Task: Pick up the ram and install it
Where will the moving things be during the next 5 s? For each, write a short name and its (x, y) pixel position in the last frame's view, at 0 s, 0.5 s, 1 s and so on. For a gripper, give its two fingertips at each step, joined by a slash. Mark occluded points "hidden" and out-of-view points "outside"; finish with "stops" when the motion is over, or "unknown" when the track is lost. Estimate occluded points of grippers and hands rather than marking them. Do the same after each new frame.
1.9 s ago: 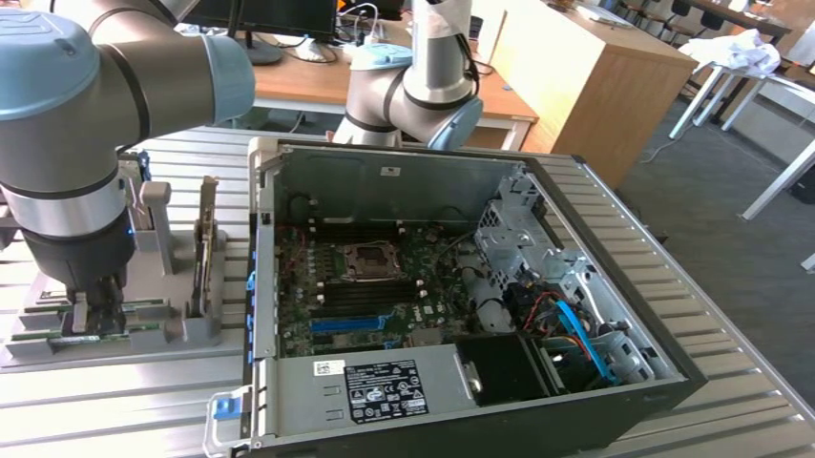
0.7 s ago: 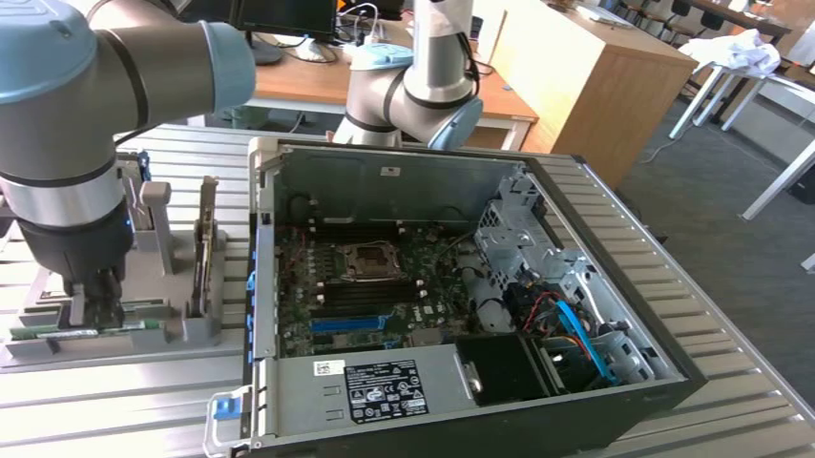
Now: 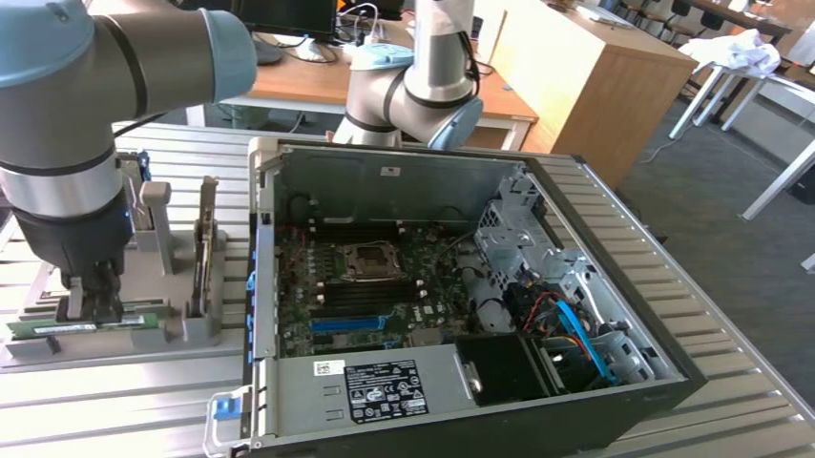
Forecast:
green RAM stick: (84, 326) (82, 321) (81, 316) (79, 311) (77, 305) (75, 300) (73, 294) (72, 288) (70, 282) (68, 276) (66, 269)
gripper: (111, 319)/(110, 320) (110, 315)/(109, 316) (109, 309)/(109, 310) (109, 303)/(108, 305) (108, 298)/(107, 299) (107, 292)/(106, 293) (106, 287)/(106, 288) (105, 281)/(104, 282) (104, 275)/(103, 276) (102, 269)/(102, 270) (100, 262)/(100, 263)

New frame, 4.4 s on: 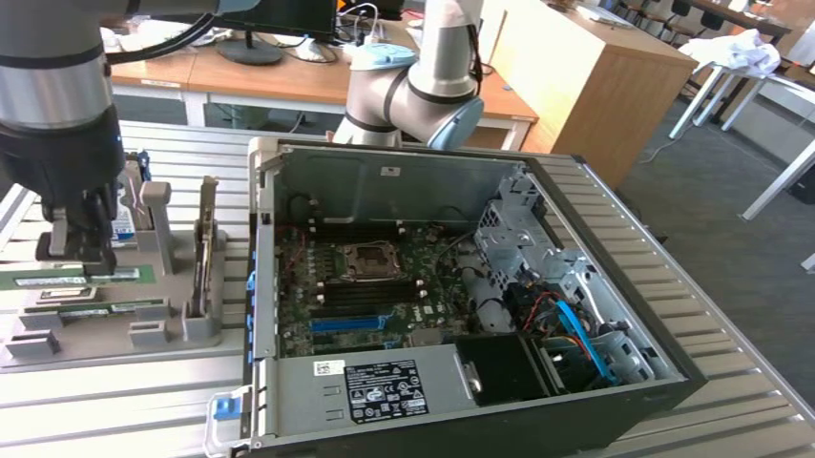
green RAM stick: (69, 277) (66, 270) (64, 263) (61, 256) (59, 249) (56, 241) (53, 233) (51, 226) (49, 219) (47, 214) (46, 209)
gripper: (102, 270)/(102, 271) (101, 264)/(100, 265) (99, 257)/(98, 258) (96, 249)/(96, 250) (94, 241)/(94, 242) (91, 233)/(91, 234) (89, 225)/(89, 226) (87, 217)/(86, 218) (84, 210)/(84, 211) (82, 203)/(82, 205) (81, 198)/(80, 199)

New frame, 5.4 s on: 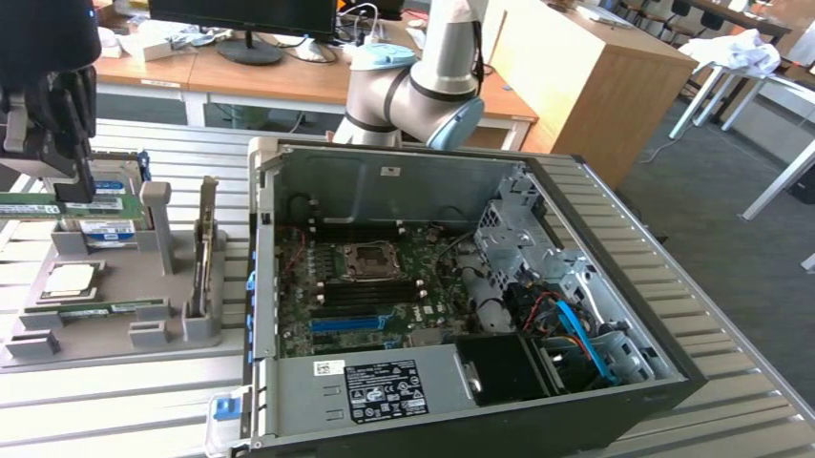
green RAM stick: (45, 206) (50, 206) (58, 206) (67, 206) (76, 207) (85, 207) (94, 207) (103, 207) (112, 207) (120, 207) (129, 207)
gripper: (80, 198)/(80, 199) (83, 198)/(82, 199) (90, 198)/(90, 199) (99, 198)/(98, 199) (109, 198)/(109, 199) (119, 199)/(119, 200) (128, 199)/(127, 200) (136, 199)/(136, 200) (145, 199)/(145, 200) (153, 199)/(153, 200) (162, 200)/(161, 201)

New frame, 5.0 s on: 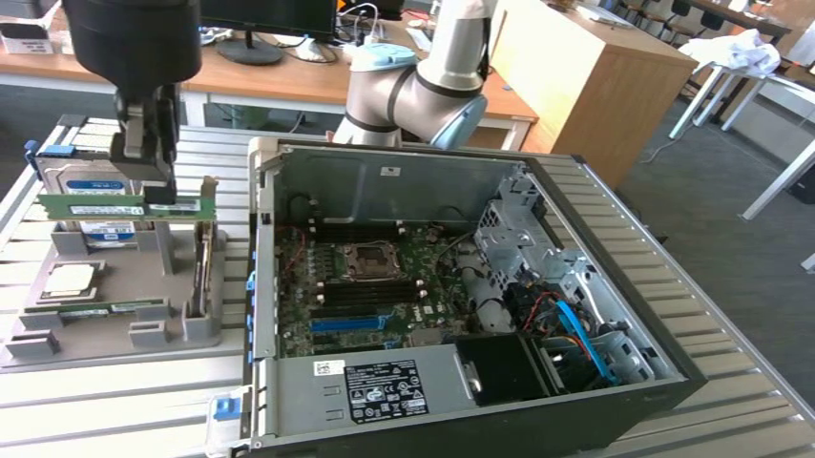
green RAM stick: (129, 207) (139, 208) (148, 209) (158, 209) (166, 209) (174, 209) (182, 209) (190, 209) (198, 209) (206, 210) (214, 210)
gripper: (162, 200)/(161, 201) (171, 200)/(171, 201) (180, 200)/(180, 201) (189, 200)/(189, 201) (197, 201)/(197, 202) (204, 201)/(204, 202) (211, 201)/(211, 202) (219, 201)/(219, 202) (227, 201)/(227, 202) (235, 202)/(235, 202) (243, 202)/(243, 203)

